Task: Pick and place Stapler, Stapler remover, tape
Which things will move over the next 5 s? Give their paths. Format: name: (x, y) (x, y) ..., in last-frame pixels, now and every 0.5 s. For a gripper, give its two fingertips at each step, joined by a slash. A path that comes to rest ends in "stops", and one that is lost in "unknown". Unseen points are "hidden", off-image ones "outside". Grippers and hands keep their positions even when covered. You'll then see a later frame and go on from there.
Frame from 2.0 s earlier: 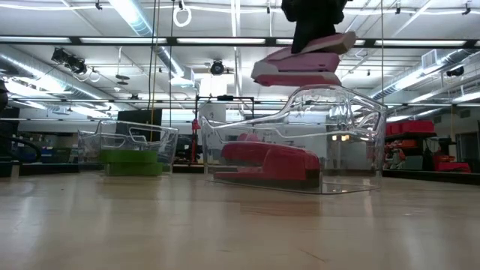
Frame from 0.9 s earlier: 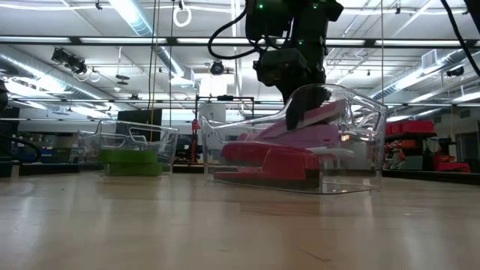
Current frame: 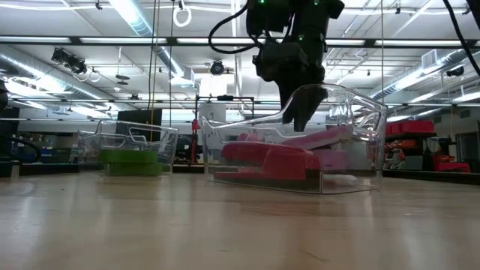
pink tape roll: (248, 152) (248, 152) (248, 152) (248, 152) (248, 152) (248, 152) (248, 152) (247, 152) (246, 151) (241, 137) (237, 75)
robot's right gripper: (288, 124)/(298, 130) (285, 84)/(294, 93) (269, 73)/(280, 82) (263, 83)/(274, 90) (250, 106)/(268, 115) (245, 132)/(264, 138) (243, 140)/(261, 146) (248, 142)/(259, 146) (250, 143)/(256, 145) (246, 132)/(251, 134) (244, 72)/(248, 76)

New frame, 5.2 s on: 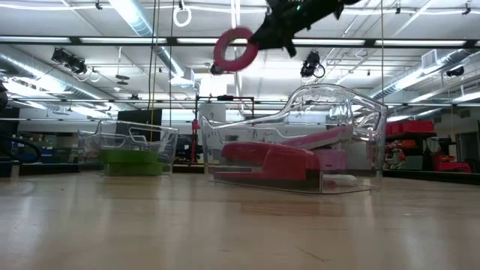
pink tape roll: (235, 49) (245, 0) hidden hidden hidden hidden hidden hidden hidden (221, 13) (189, 47)
robot's left gripper: outside outside outside outside outside outside outside outside outside (210, 12)/(213, 4) (186, 40)/(190, 35)
robot's right gripper: (248, 44)/(251, 48) outside outside outside outside outside outside outside outside outside outside

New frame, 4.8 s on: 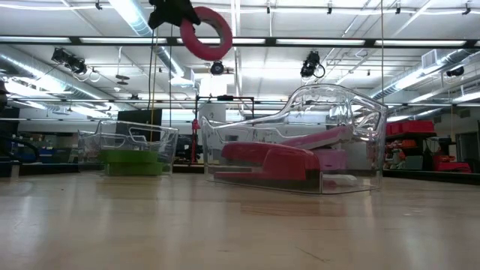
pink tape roll: (206, 34) (163, 66) (137, 83) (118, 120) (116, 137) (115, 148) (118, 149) (120, 149) (127, 149) stops
robot's left gripper: (195, 31)/(199, 25) (156, 59)/(161, 57) (131, 73)/(137, 72) (112, 109)/(117, 111) (111, 124)/(116, 127) (110, 124)/(122, 129) (128, 107)/(141, 108) (171, 66)/(182, 59) (186, 50)/(197, 42) stops

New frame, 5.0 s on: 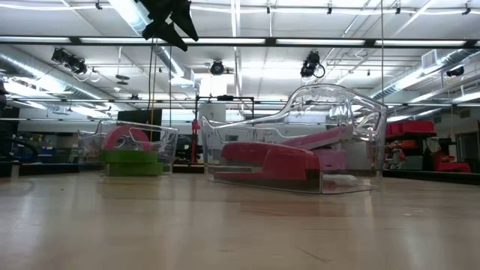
robot's left gripper: (187, 50)/(197, 41) (187, 50)/(197, 41) (187, 50)/(197, 41) (187, 50)/(197, 41) (187, 50)/(197, 41) (187, 50)/(197, 41) (187, 50)/(197, 41) (187, 50)/(197, 41) (187, 50)/(197, 41) (194, 42)/(204, 32) (214, 1)/outside
robot's right gripper: outside outside (341, 34)/(341, 34) (365, 53)/(365, 53) (375, 48)/(375, 48) (386, 59)/(386, 59) stops

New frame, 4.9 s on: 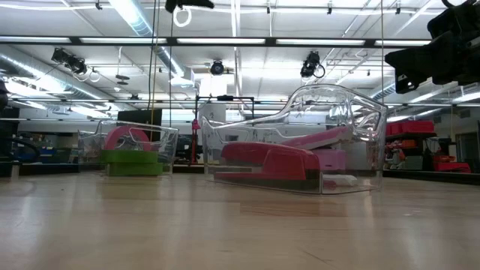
robot's left gripper: (214, 9)/outside outside outside outside outside outside (126, 17)/outside (132, 45)/(123, 27) (130, 50)/(115, 32) (129, 66)/(114, 49) (127, 71)/(113, 55)

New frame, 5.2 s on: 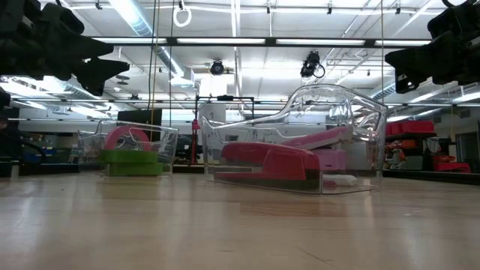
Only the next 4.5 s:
robot's left gripper: (128, 69)/(113, 53) (128, 68)/(114, 52) (128, 69)/(114, 52) (128, 69)/(113, 53) (127, 70)/(114, 58) (123, 66)/(119, 62) (121, 65)/(121, 64) (120, 66)/(120, 66) (122, 63)/(120, 61) (122, 61)/(120, 59)

